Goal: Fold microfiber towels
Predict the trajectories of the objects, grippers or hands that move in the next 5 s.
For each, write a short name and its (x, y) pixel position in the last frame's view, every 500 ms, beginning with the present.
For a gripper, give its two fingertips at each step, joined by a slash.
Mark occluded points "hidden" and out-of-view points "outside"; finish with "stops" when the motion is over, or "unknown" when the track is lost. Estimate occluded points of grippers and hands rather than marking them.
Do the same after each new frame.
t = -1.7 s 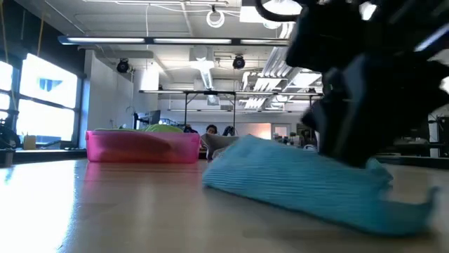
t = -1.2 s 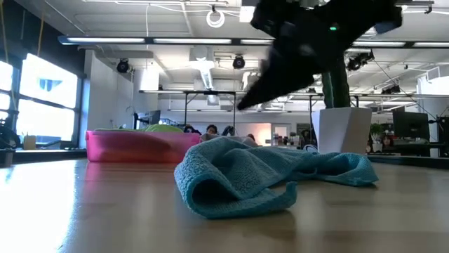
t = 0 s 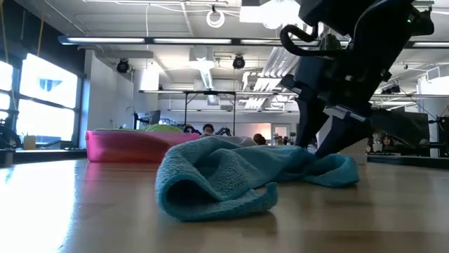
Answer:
blue microfiber towel: (244, 176) (246, 173) (249, 171) (263, 145) (272, 129) (267, 137) (263, 144) (262, 148) (261, 144) (261, 142) (259, 120)
robot's left gripper: outside outside outside outside (251, 1)/outside (257, 15)/(278, 14) (260, 84)/(283, 89) (297, 130)/(323, 136) (295, 173)/(313, 189) (309, 205)/(315, 208) (284, 62)/(284, 61)
robot's right gripper: (310, 166)/(296, 155) (295, 157)/(294, 155) (301, 144)/(301, 144) (311, 45)/(311, 45) (285, 7)/(285, 7) (271, 29)/(271, 29) (251, 38)/(251, 38) (260, 46)/(260, 46) (259, 45)/(259, 45) (259, 41)/(259, 41) (286, 46)/(286, 46)

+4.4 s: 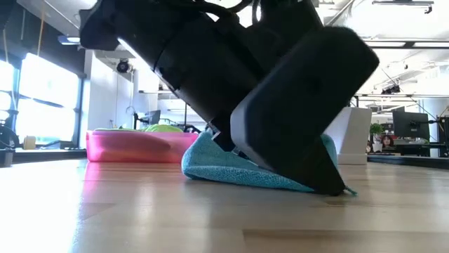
blue microfiber towel: (261, 146) (259, 125) (253, 95) (235, 74) (223, 76) (219, 84) (232, 119) (227, 162) (217, 179) (200, 169) (189, 166)
robot's left gripper: (306, 200)/(319, 209) (306, 121)/(307, 121) outside outside outside outside (149, 52)/(149, 52) (88, 102)/(88, 102) (9, 106)/(8, 105) (72, 135)/(72, 135) (85, 133)/(85, 133)
robot's right gripper: (259, 43)/(259, 43) (278, 42)/(278, 42) (316, 31)/(316, 31) outside (318, 30)/(318, 30) (290, 42)/(290, 42) (321, 51)/(321, 51) (392, 105)/(392, 105) outside (358, 146)/(358, 146) (310, 147)/(310, 147)

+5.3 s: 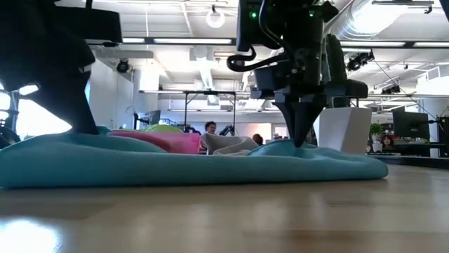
blue microfiber towel: (182, 164) (176, 161) (175, 164) (179, 168) (182, 171) (182, 171) (180, 173) (172, 180) (174, 180) (192, 177) (243, 172)
robot's left gripper: (94, 132)/(94, 132) (101, 124)/(101, 124) (98, 131)/(98, 132) (89, 135)/(90, 141) (90, 114)/(85, 123) (82, 154)/(78, 158) (51, 184)/(51, 184) (23, 195)/(23, 195) (35, 192)/(35, 192) (41, 190)/(41, 190) (58, 156)/(58, 156)
robot's right gripper: (297, 147)/(297, 147) (289, 147)/(289, 147) (285, 147)/(284, 147) (302, 141)/(294, 139) (312, 122)/(307, 125) (323, 141)/(327, 145) (334, 158)/(341, 163) (318, 159)/(331, 167) (310, 165)/(322, 174) (317, 167)/(320, 171) (340, 173)/(340, 173)

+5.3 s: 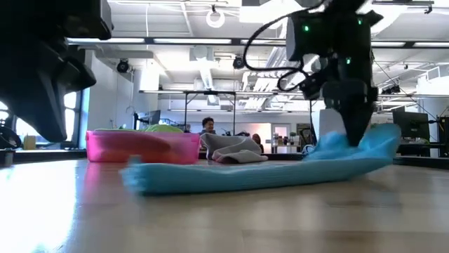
blue microfiber towel: (270, 169) (288, 154) (279, 144) (259, 142) (243, 153) (235, 163) (236, 166) stops
robot's left gripper: (58, 137)/(58, 137) (92, 124)/(92, 124) (114, 109)/(114, 109) (117, 103)/(117, 103) (118, 102)/(118, 102) (121, 99)/(121, 99) (134, 93)/(134, 92) (115, 128)/(121, 118) (130, 128)/(146, 113) (138, 126)/(157, 109) (132, 125)/(154, 105)
robot's right gripper: (353, 148)/(353, 148) (329, 108)/(329, 108) (278, 91)/(278, 91) (234, 88)/(234, 88) (214, 110)/(214, 111) (213, 98)/(225, 107) (270, 69)/(269, 69) (313, 82)/(310, 85) (332, 56)/(324, 64) (341, 61)/(336, 71) (343, 64)/(337, 74)

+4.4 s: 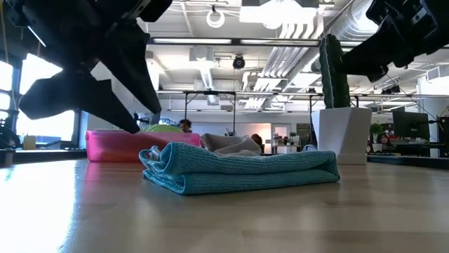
blue microfiber towel: (237, 169) (237, 169) (237, 169) (239, 168) (247, 168) (256, 167) (237, 151) (217, 135) (195, 122) (157, 118) (141, 116)
robot's left gripper: (138, 126)/(157, 110) (134, 123)/(155, 103) (127, 160)/(153, 139) (141, 174)/(181, 138) (169, 174)/(210, 139) (188, 171)/(209, 157) (224, 154)/(225, 153) (238, 103)/(238, 103) (187, 104)/(187, 104) (145, 101)/(146, 101) (129, 100)/(129, 100)
robot's right gripper: (340, 59)/(334, 69) (342, 63)/(337, 74) (344, 68)/(338, 77) (346, 73)/(340, 82) (346, 73)/(340, 82) (346, 73)/(340, 82) (346, 73)/(340, 82) (347, 76)/(341, 84) stops

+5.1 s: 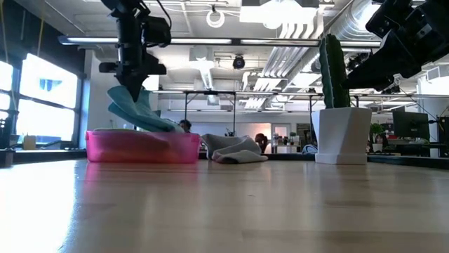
blue microfiber towel: (140, 116) (142, 123) (141, 124) (143, 127) (143, 127) (143, 127) (143, 127) (140, 127) (140, 127) (140, 127) hidden
gray microfiber towel: (233, 149) (233, 149) (233, 149) (233, 149) (233, 149) (235, 150) (236, 152) (233, 155) (226, 161) (220, 166) (220, 166)
robot's left gripper: (130, 100)/(131, 100) (127, 110)/(133, 111) (144, 94)/(155, 92) (213, 98)/(222, 96) (229, 142)/(235, 143) (224, 159)/(227, 163) (218, 154)/(218, 161) (213, 164)/(212, 159) (195, 173)/(179, 162) (191, 150)/(168, 150) (181, 156)/(151, 175)

